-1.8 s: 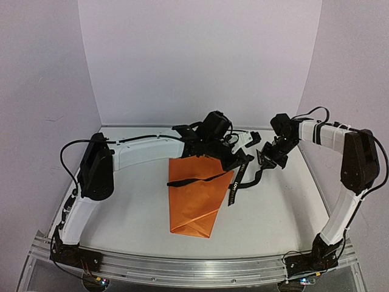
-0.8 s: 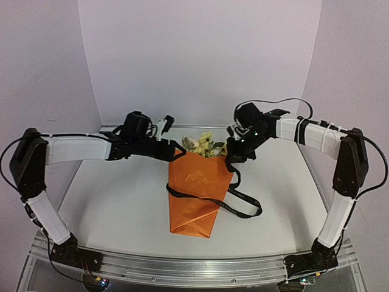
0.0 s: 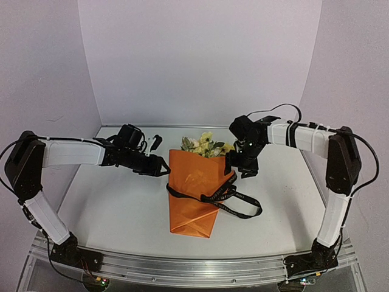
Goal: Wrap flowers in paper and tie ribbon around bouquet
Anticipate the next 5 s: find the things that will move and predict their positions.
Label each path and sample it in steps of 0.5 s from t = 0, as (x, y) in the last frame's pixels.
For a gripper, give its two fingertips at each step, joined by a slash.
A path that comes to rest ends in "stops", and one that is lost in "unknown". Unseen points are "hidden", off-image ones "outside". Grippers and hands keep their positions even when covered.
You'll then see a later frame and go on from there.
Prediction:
robot's left gripper: (159, 171)/(170, 171) (161, 171)/(172, 172) (168, 174)/(179, 178) (174, 180)/(183, 187) (174, 189)/(180, 199) (177, 186)/(181, 198) (169, 191)/(173, 204) (167, 200)/(170, 210) (169, 203)/(169, 205) (172, 199)/(172, 200) (178, 193)/(178, 193)
robot's right gripper: (225, 174)/(242, 177) (224, 173)/(235, 180) (230, 181)/(232, 183) (233, 176)/(233, 176) (235, 167)/(235, 167) (235, 169)/(237, 170) (234, 171)/(239, 173) (233, 173)/(241, 177) (233, 178)/(240, 182) (236, 185)/(239, 186) (240, 179)/(240, 179)

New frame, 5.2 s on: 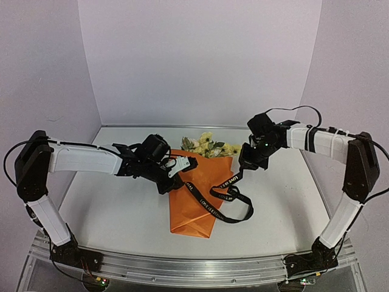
black printed ribbon: (223, 199) (221, 189) (216, 190) (216, 193) (216, 197) stops
robot's left gripper: (182, 185)/(182, 185) (185, 175)/(186, 175) (187, 175)/(187, 175) (186, 176)/(187, 176) (187, 176)/(187, 176) (185, 178)/(186, 178) (188, 177)/(188, 178) (186, 179)/(188, 180) (185, 180)/(190, 183) (180, 175)/(188, 177) (182, 175)/(190, 177)
robot's right gripper: (242, 167)/(242, 167) (226, 144)/(226, 144) (192, 144)/(192, 144) (197, 173)/(197, 173) (195, 191)/(195, 191) (206, 201)/(206, 201) (202, 195)/(203, 195) (200, 191)/(200, 191) (198, 190)/(202, 190) (197, 188)/(206, 187) (208, 187)/(219, 185)

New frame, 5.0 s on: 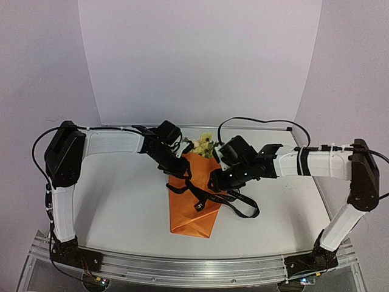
black printed ribbon: (216, 197) (216, 198) (213, 198) (211, 195) (209, 193) (206, 191) (208, 192) (209, 193) stops
robot's left gripper: (182, 176)/(191, 178) (185, 181)/(192, 184) (186, 174)/(187, 174) (168, 155)/(168, 155) (154, 153)/(154, 153) (144, 148)/(145, 148) (141, 148)/(141, 148) (152, 153)/(152, 153) (160, 164)/(160, 164) (160, 164)/(160, 164) (174, 172)/(174, 172)
robot's right gripper: (209, 186)/(220, 184) (221, 191)/(234, 188) (235, 188)/(249, 187) (239, 192)/(254, 192) (235, 191)/(250, 191) (235, 193)/(250, 193) (238, 192)/(252, 192) (229, 181)/(244, 181) (235, 194)/(249, 194) (239, 196)/(253, 195) (227, 182)/(244, 182)

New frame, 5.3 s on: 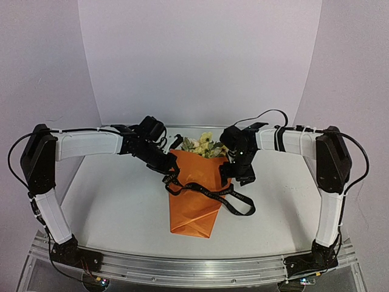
black printed ribbon: (211, 194) (211, 194) (211, 194) (211, 194) (211, 194) (212, 194) (213, 195) (216, 197) stops
robot's left gripper: (178, 173)/(179, 173) (181, 174)/(182, 174) (179, 173)/(179, 173) (175, 168)/(175, 168) (177, 170)/(177, 170) (179, 172)/(179, 172) (180, 173)/(180, 173) (188, 189)/(188, 189) (193, 199)/(193, 199) (192, 198)/(192, 198) (180, 186)/(187, 188)
robot's right gripper: (223, 185)/(242, 184) (230, 191)/(241, 190) (234, 194)/(248, 192) (249, 208)/(263, 205) (241, 196)/(257, 194) (224, 184)/(244, 181) (237, 191)/(241, 190) (246, 193)/(247, 193) (241, 191)/(248, 189) (225, 193)/(233, 190) (226, 198)/(236, 194)

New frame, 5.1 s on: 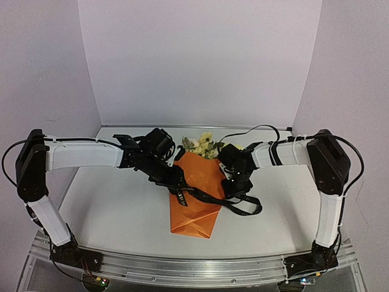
robot's left gripper: (176, 185)/(186, 186) (170, 184)/(181, 185) (174, 186)/(182, 186) (176, 186)/(180, 187) (176, 186)/(179, 186) (176, 186)/(179, 186) (177, 186)/(180, 186) (178, 184)/(181, 184) (179, 182)/(181, 182) (179, 182)/(181, 182) (179, 180)/(179, 181)
robot's right gripper: (227, 197)/(236, 194) (227, 195)/(237, 191) (228, 196)/(238, 192) (233, 195)/(235, 194) (230, 193)/(235, 192) (232, 191)/(240, 189) (234, 192)/(244, 192) (230, 193)/(243, 192) (228, 192)/(241, 191) (232, 195)/(240, 195) (233, 195)/(233, 195)

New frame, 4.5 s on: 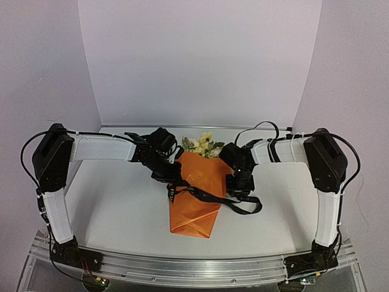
black printed ribbon: (216, 198) (214, 197) (207, 191) (203, 188) (202, 188) (202, 188) (202, 188) (197, 187) (196, 187) (202, 184) (202, 182)
robot's left gripper: (179, 182)/(181, 182) (179, 180)/(179, 181) (171, 173)/(172, 173) (163, 172)/(163, 172) (159, 171)/(159, 171) (157, 171)/(158, 171) (159, 171)/(159, 171) (160, 172)/(160, 172) (160, 172)/(160, 172) (152, 169)/(152, 169) (143, 170)/(143, 170)
robot's right gripper: (232, 195)/(240, 195) (233, 195)/(233, 195) (245, 173)/(246, 173) (267, 178)/(267, 178) (276, 181)/(276, 181) (276, 181)/(276, 181) (274, 177)/(274, 177) (253, 168)/(253, 168) (247, 170)/(247, 170) (277, 172)/(277, 172) (283, 178)/(283, 178)

